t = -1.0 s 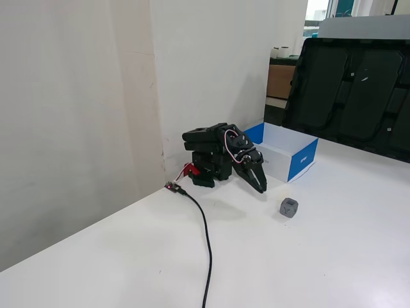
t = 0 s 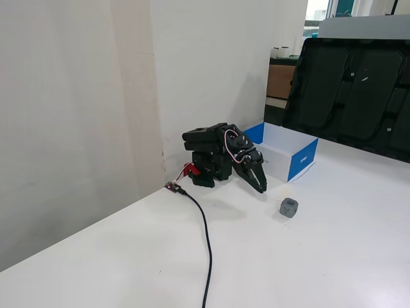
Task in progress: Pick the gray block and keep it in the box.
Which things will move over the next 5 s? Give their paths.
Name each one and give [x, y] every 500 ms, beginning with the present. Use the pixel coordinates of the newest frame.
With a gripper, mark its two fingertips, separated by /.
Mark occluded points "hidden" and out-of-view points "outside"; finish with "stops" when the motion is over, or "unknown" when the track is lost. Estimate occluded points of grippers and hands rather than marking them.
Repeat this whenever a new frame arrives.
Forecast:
gray block: [289, 208] [289, 208] [289, 208] [289, 208] [289, 208] [289, 208] [289, 208] [289, 208] [287, 207] [292, 193] [301, 169]
gripper: [265, 193]/[265, 193] [265, 193]/[265, 193] [270, 189]/[270, 189] [270, 189]/[270, 189] [273, 181]/[273, 181] [280, 185]/[286, 185] [282, 193]/[294, 195] [283, 201]/[298, 206] [284, 204]/[296, 210] [286, 204]/[294, 207] [298, 170]/[307, 170]

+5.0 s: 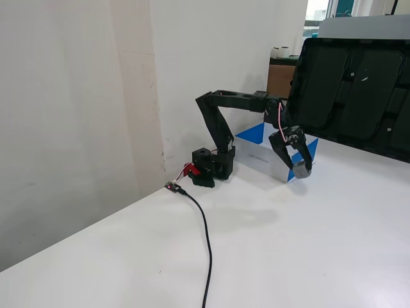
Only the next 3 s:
gray block: [301, 169] [286, 133] hidden hidden hidden hidden hidden
gripper: [298, 170]/[307, 170] [280, 135]/[289, 132] [279, 135]/[290, 130] [288, 158]/[288, 158] [277, 177]/[277, 177] [266, 186]/[266, 186] [261, 193]/[261, 193]

